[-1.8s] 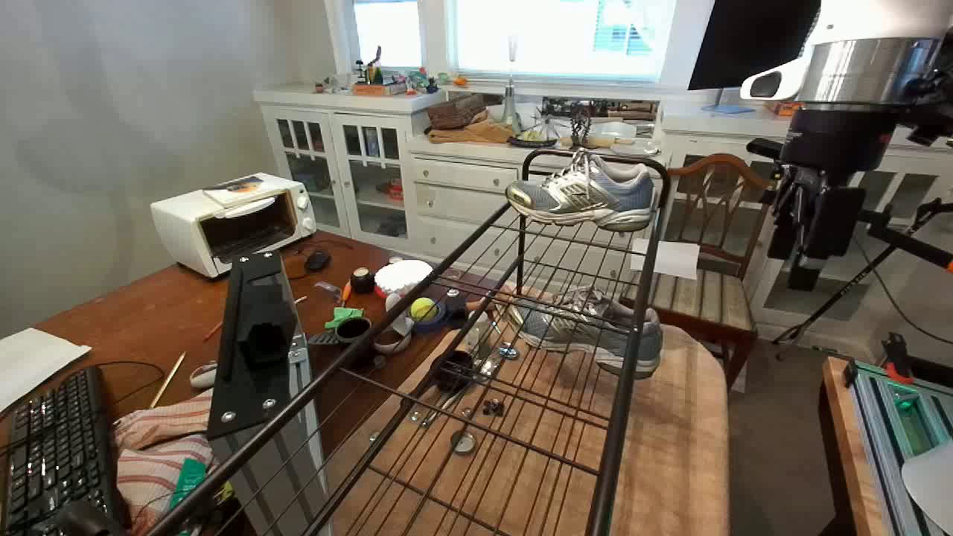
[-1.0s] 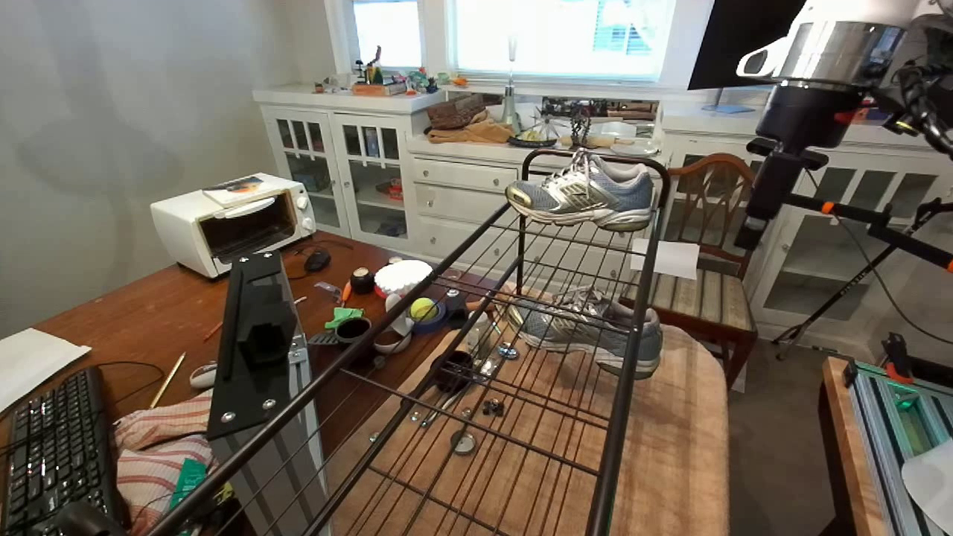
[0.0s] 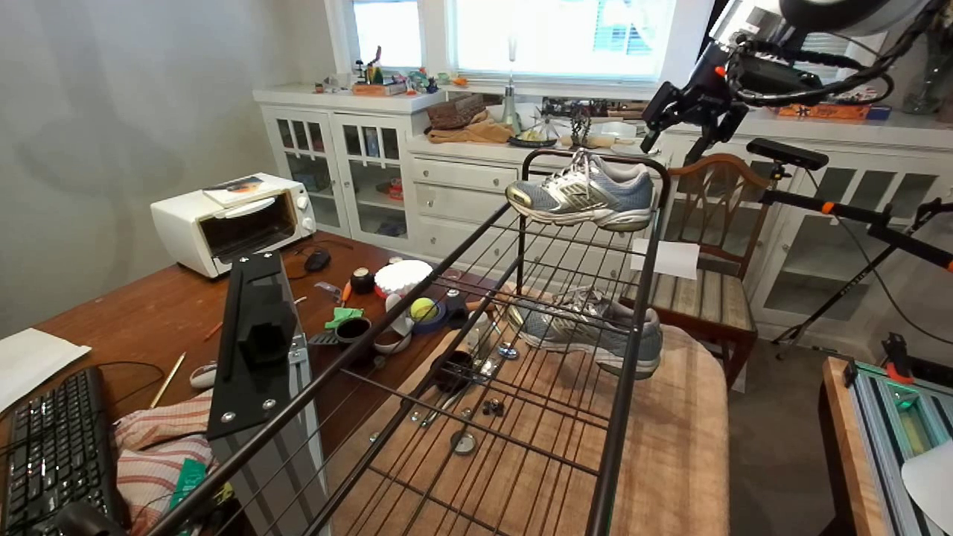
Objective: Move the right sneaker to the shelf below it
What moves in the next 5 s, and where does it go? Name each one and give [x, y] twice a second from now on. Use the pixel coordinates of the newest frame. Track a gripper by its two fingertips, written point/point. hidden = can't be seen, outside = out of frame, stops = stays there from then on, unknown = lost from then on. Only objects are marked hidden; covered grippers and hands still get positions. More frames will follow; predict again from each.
grey and white sneaker: [587, 194] [587, 194] [587, 194] [587, 194] [584, 194] [588, 195] [613, 192] [651, 203] [688, 218] [712, 221] [727, 225]
gripper: [689, 160]/[646, 152] [675, 172]/[629, 164] [670, 187]/[623, 179] [660, 199]/[625, 193] [647, 200]/[637, 199] [648, 201]/[642, 200] [667, 193]/[662, 193] [707, 197]/[702, 197] [736, 212]/[732, 214] [750, 202]/[746, 204] [776, 208]/[771, 210]

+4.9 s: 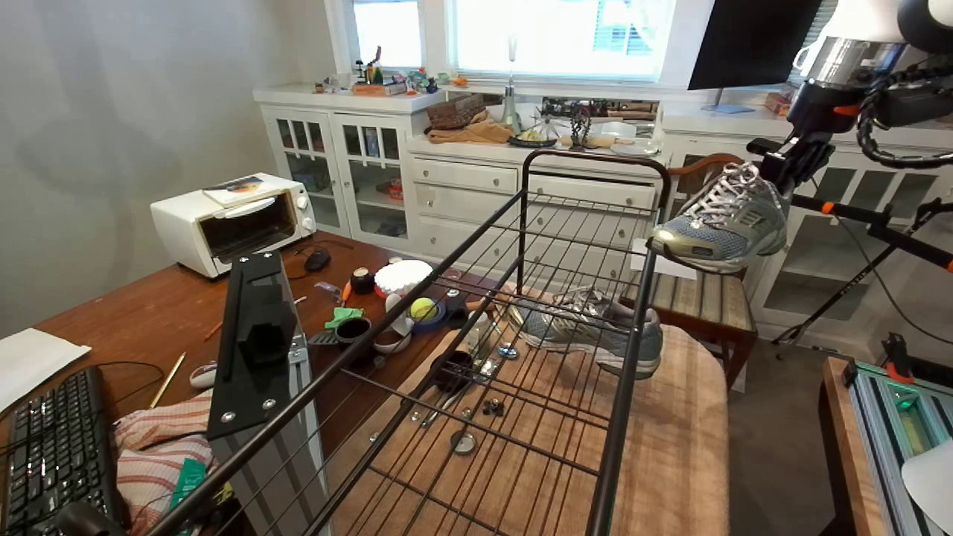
grey and white sneaker: [725, 223] [738, 233] [743, 248] [747, 263] [737, 272] [708, 272] [677, 269] [657, 276] [634, 280] [621, 281] [619, 281]
gripper: [773, 207]/[768, 209] [797, 218]/[790, 220] [814, 231]/[807, 233] [820, 243]/[812, 245] [810, 254]/[802, 256] [779, 258]/[771, 260] [744, 258]/[736, 259] [722, 268]/[714, 269] [698, 272]/[691, 273] [681, 280]/[674, 280] [678, 281]/[671, 281]

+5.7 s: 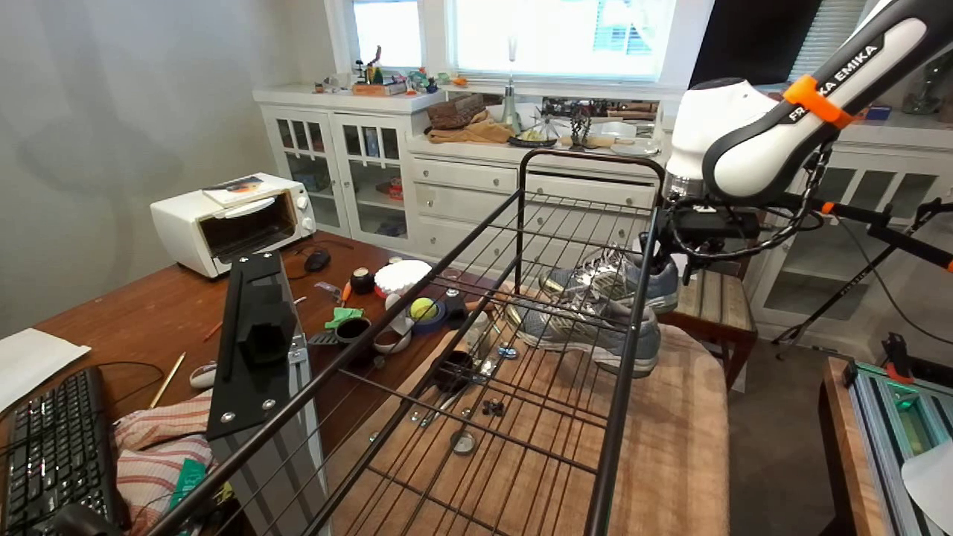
grey and white sneaker: [615, 281] [615, 281] [615, 281] [620, 284] [627, 284] [631, 285] [626, 293] stops
gripper: [684, 282]/[658, 281] [694, 276]/[647, 276] [688, 276]/[644, 278] [686, 268]/[646, 277] [684, 261]/[649, 274] [683, 259]/[648, 272] [675, 277]/[639, 284] [666, 288]/[632, 292] [661, 290]/[633, 293] [657, 290]/[636, 293] [668, 284]/[636, 291]

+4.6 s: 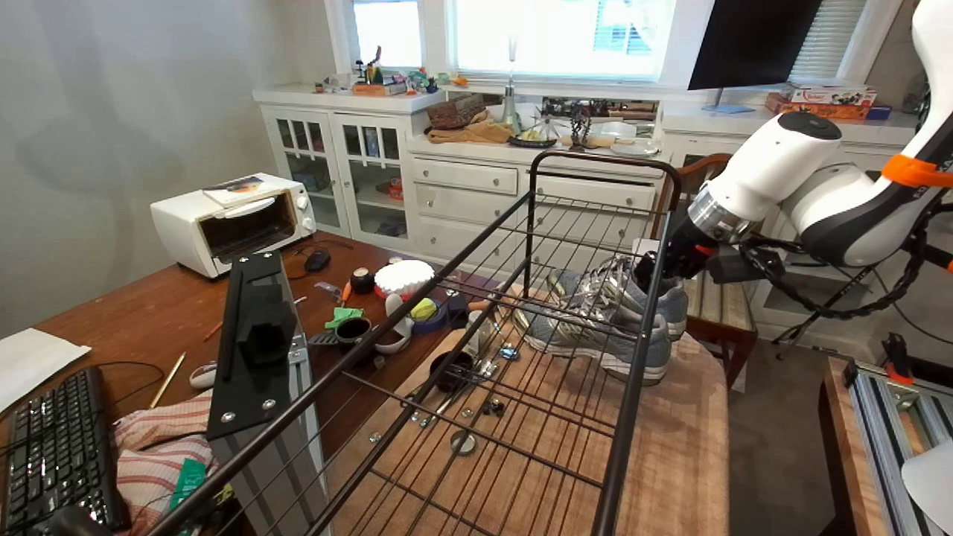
gripper: [658, 289]/[636, 292] [669, 283]/[638, 290] [671, 259]/[638, 267] [675, 265]/[639, 274] [679, 276]/[642, 288] [677, 272]/[638, 285] [678, 275]/[637, 288] [678, 274]/[635, 285] [677, 274]/[634, 284] [681, 274]/[636, 282] [691, 279]/[643, 283]

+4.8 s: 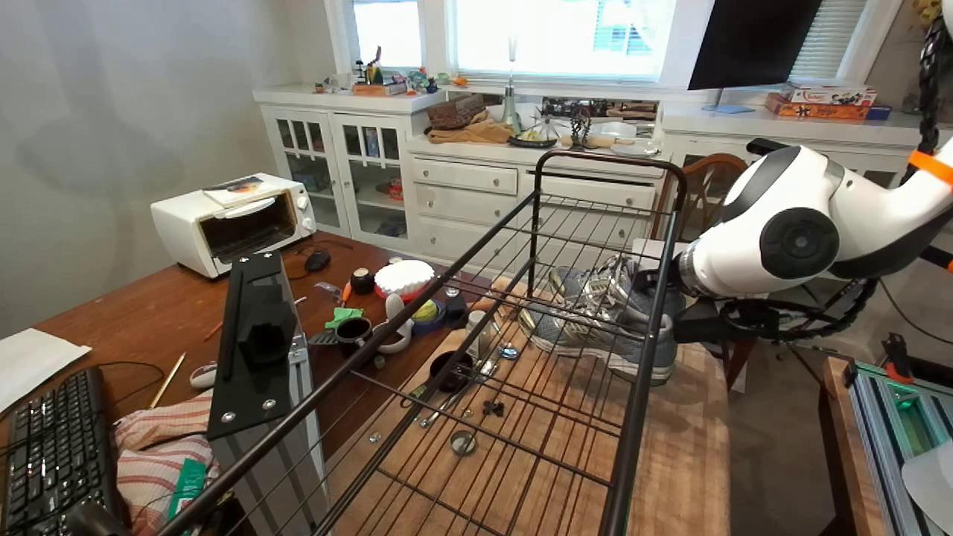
gripper: [687, 278]/[640, 283] [696, 278]/[646, 281] [699, 283]/[647, 285] [706, 278]/[652, 280] [717, 281]/[661, 284] [730, 278]/[672, 283] [754, 270]/[694, 275] [764, 258]/[702, 262] [766, 257]/[703, 264] [763, 259]/[699, 270] [754, 250]/[691, 263]

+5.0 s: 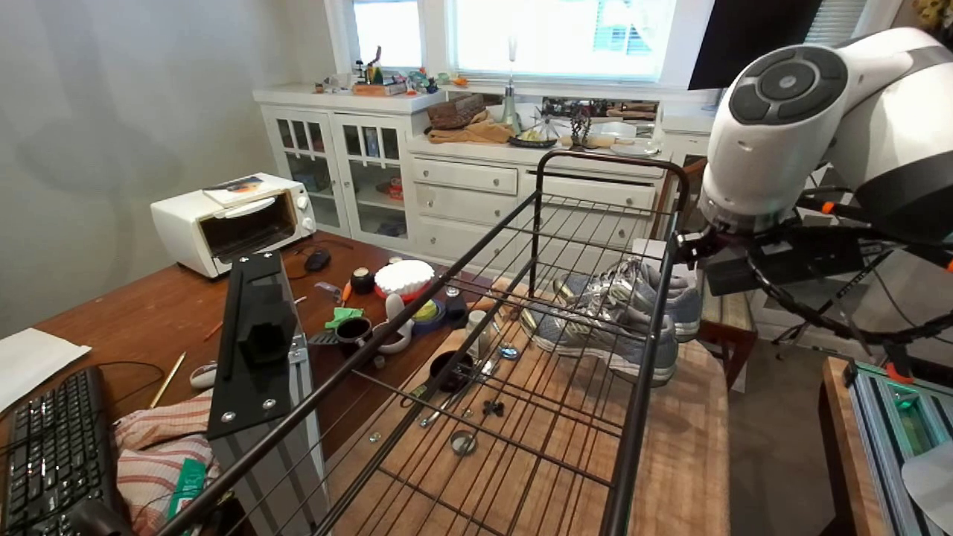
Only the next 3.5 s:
gripper: [754, 250]/[691, 263] [740, 233]/[680, 241] [733, 219]/[681, 223] [732, 213]/[690, 216] [731, 214]/[693, 219] [726, 201]/[699, 214] [711, 183]/[690, 201] [707, 181]/[687, 199]

